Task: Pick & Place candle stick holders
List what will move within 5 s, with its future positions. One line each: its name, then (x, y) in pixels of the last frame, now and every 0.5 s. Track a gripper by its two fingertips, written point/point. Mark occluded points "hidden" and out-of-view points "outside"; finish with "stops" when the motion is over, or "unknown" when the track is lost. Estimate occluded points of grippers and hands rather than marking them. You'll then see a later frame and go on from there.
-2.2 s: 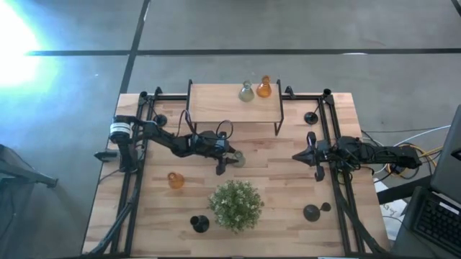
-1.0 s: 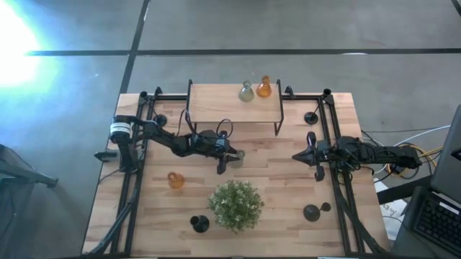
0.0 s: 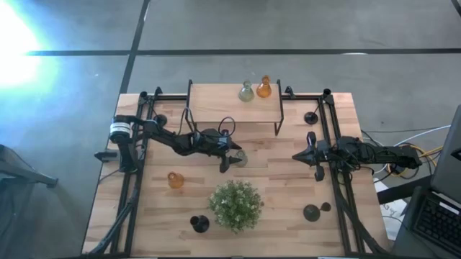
green glass vase: (241, 158) (241, 158) (241, 156) (241, 154) (230, 125) (222, 97) (226, 95) stops
robot's left gripper: (242, 148)/(243, 159) (244, 150)/(245, 161) (246, 151)/(246, 158) (246, 148)/(246, 153) (235, 120)/(236, 126) (222, 87)/(225, 92) (227, 84)/(230, 89) (228, 84)/(231, 88) (229, 84)/(232, 88) (228, 82)/(231, 88) (227, 79)/(232, 87)

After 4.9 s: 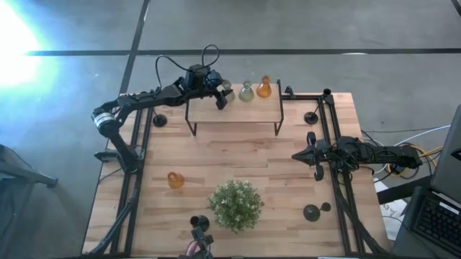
orange glass vase: (176, 181) (176, 181) (176, 181) (176, 181) (176, 181) (176, 181) (176, 181) (179, 179) (188, 176) (192, 173) (194, 173)
robot's left gripper: (227, 80)/(231, 88) (225, 74)/(232, 84) (206, 68)/(211, 81) (164, 113)/(166, 125) (159, 155)/(160, 164) (151, 177)/(154, 185) (162, 181)/(166, 187) (172, 179)/(175, 185) (183, 169)/(185, 177) (190, 165)/(191, 174) (194, 166)/(196, 177)

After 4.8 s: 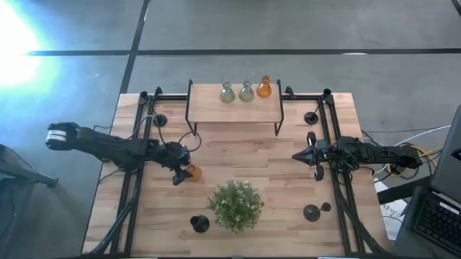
orange glass vase: (194, 173) (194, 173) (194, 172) (194, 172) (193, 168) (203, 157) (206, 122) (207, 101) (208, 89) (209, 86) (209, 85)
robot's left gripper: (193, 166)/(195, 176) (199, 164)/(200, 176) (198, 164)/(199, 176) (198, 165)/(199, 173) (200, 163)/(200, 168) (208, 149)/(210, 154) (207, 111)/(211, 115) (207, 87)/(211, 90) (206, 80)/(211, 84) stops

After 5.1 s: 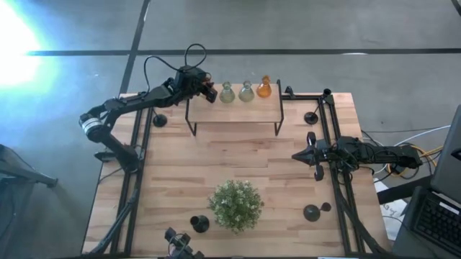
tall black candlestick holder: (153, 110) (153, 110) (153, 110) (153, 110) (153, 110) (153, 110) (153, 110) (153, 110) (154, 110) (155, 104) (149, 75)
robot's left gripper: (208, 79)/(213, 82) (209, 79)/(215, 83) (206, 78)/(215, 84) (200, 75)/(208, 81) (184, 89)/(189, 97) (152, 111)/(160, 115) (145, 118)/(156, 120) (150, 112)/(160, 112) (150, 107)/(160, 106) (157, 102)/(158, 102) (149, 71)/(150, 71)

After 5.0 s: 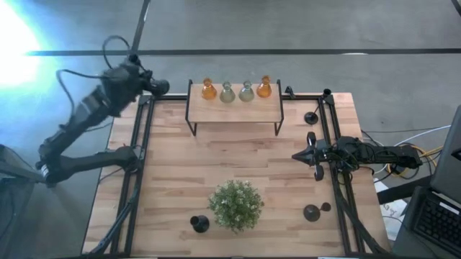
tall black candlestick holder: (149, 75) (174, 78) (194, 86) (196, 93) (197, 93) (196, 89) stops
robot's left gripper: (149, 71)/(150, 71) (175, 75)/(175, 75) (194, 83)/(195, 84) (200, 90)/(200, 91) (198, 87)/(198, 87) (196, 85)/(196, 85) (193, 85)/(193, 85) (193, 83)/(193, 84) (195, 83)/(195, 83) (194, 82)/(197, 85) (190, 85)/(196, 91)

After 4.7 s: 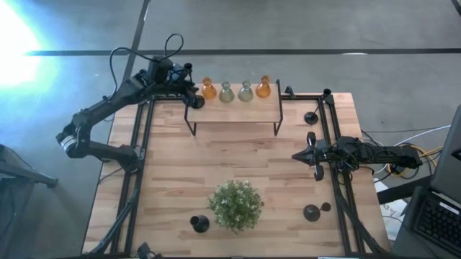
robot's left gripper: (193, 83)/(197, 87) (187, 82)/(194, 89) (168, 94)/(174, 101) (159, 101)/(162, 108) (164, 108)/(166, 115) (167, 111)/(170, 117) (172, 116)/(174, 122) (172, 117)/(175, 122) (171, 114)/(174, 120) stops
robot's right gripper: (292, 157)/(292, 157) (292, 157)/(292, 157) (292, 157)/(292, 157) (292, 154)/(292, 154) (294, 140)/(294, 140) (302, 125)/(302, 125) (313, 112)/(313, 112) (313, 117)/(313, 117) (311, 116)/(319, 116) (312, 113)/(321, 114) (312, 111)/(321, 112)

